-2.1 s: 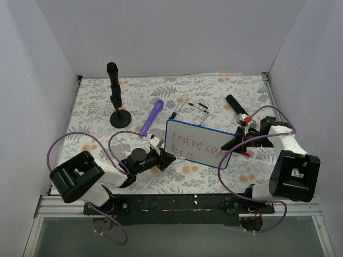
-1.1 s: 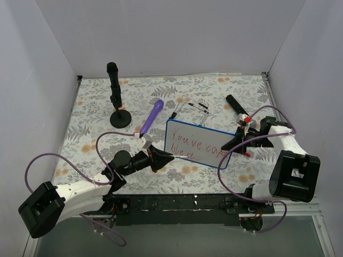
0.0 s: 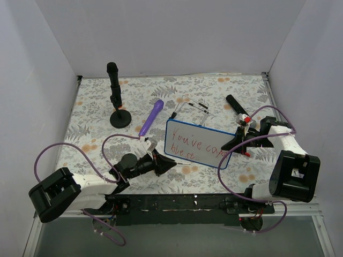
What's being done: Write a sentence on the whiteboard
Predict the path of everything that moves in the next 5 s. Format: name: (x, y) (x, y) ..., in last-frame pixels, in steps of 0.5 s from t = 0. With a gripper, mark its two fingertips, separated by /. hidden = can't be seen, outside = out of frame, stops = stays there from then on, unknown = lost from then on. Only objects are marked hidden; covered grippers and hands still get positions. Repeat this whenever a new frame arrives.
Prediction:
white marker with red tip: (178, 163) (180, 161) (182, 159) (182, 157) (183, 156) (184, 156) (185, 158) (185, 158) (187, 156) (187, 157) (183, 161)
robot's left gripper: (175, 162)/(176, 163) (176, 160)/(177, 161) (180, 156)/(181, 157) (181, 154)/(182, 155) (181, 155)/(183, 156) (182, 154)/(184, 155) (182, 157)/(183, 158) (182, 157)/(183, 159) (183, 155)/(185, 156) (186, 155)/(187, 156) (179, 161)/(181, 162)

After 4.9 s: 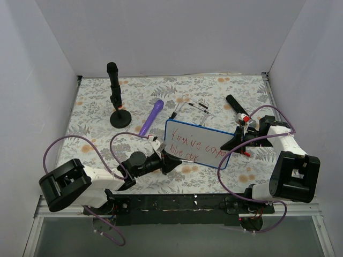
white marker with red tip: (184, 161) (180, 164) (180, 164) (184, 160) (188, 157) (190, 157) stops
robot's left gripper: (181, 160)/(182, 161) (175, 164)/(176, 165) (176, 164)/(177, 165) (183, 157)/(184, 158) (185, 156)/(187, 157) (187, 155)/(188, 156) (187, 157)/(188, 158) (186, 155)/(187, 157) (187, 155)/(188, 156) stops

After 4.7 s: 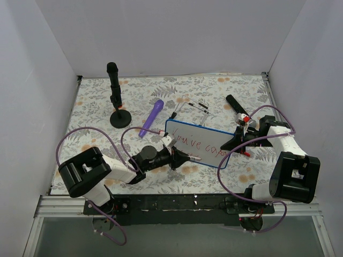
white marker with red tip: (191, 157) (191, 157) (193, 157) (187, 166) (188, 163) (189, 160) (190, 159) (192, 158) (190, 158) (191, 158) (190, 161)
robot's left gripper: (189, 156)/(190, 157) (189, 156)/(191, 157) (191, 155)/(192, 156) (184, 164)/(185, 165) (187, 162)/(188, 164) (186, 159)/(187, 160) (188, 157)/(189, 158) (190, 156)/(191, 157) (188, 157)/(189, 158) (188, 156)/(190, 157) (187, 159)/(188, 161)

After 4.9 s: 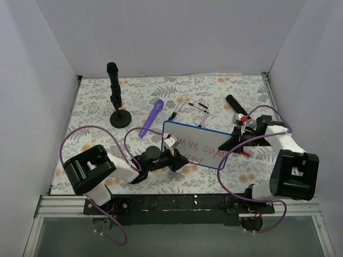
robot's left gripper: (187, 159)/(188, 160) (188, 157)/(189, 158) (189, 155)/(190, 157) (191, 156)/(192, 157) (192, 157)/(193, 158) (191, 159)/(192, 160) (193, 154)/(194, 155) (183, 154)/(184, 155) (181, 155)/(182, 156) (181, 159)/(182, 160) (183, 162)/(184, 163)

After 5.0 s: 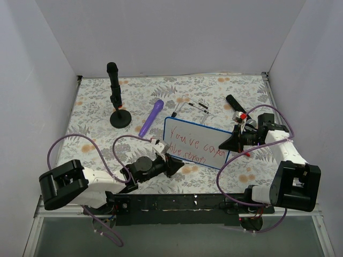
white marker with red tip: (186, 163) (194, 162) (199, 161) stops
robot's left gripper: (183, 162)/(184, 163) (192, 160)/(194, 161) (197, 160)/(198, 161) (198, 159)/(199, 161) (198, 158)/(199, 159) (197, 157)/(199, 158) (195, 157)/(197, 158) (195, 158)/(196, 159) (195, 159)/(196, 161) (197, 159)/(198, 160) (198, 158)/(199, 159)

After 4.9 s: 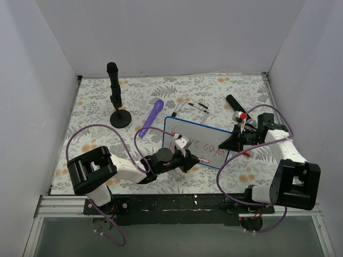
blue-framed whiteboard: (197, 142) (197, 142) (197, 142) (197, 142) (197, 142) (198, 143) (202, 138) (209, 126) (208, 109) (202, 101) (197, 103)
white marker with red tip: (200, 160) (199, 161) (199, 163) (198, 162) (198, 161) (181, 152) (164, 146) (159, 145) stops
robot's left gripper: (198, 158)/(199, 159) (198, 158)/(199, 159) (197, 160)/(198, 161) (194, 159)/(195, 161) (197, 161)/(198, 163) (177, 152)/(179, 153) (161, 144)/(162, 145) (153, 144)/(155, 145) stops
robot's right gripper: (219, 145)/(219, 145) (219, 145)/(219, 145) (219, 145)/(219, 145) (219, 145)/(219, 145) (219, 145)/(219, 145) (219, 147)/(219, 146) (225, 141)/(225, 141) (230, 130)/(230, 130) (234, 111)/(234, 111) (220, 105)/(220, 105) (215, 109)/(215, 109)

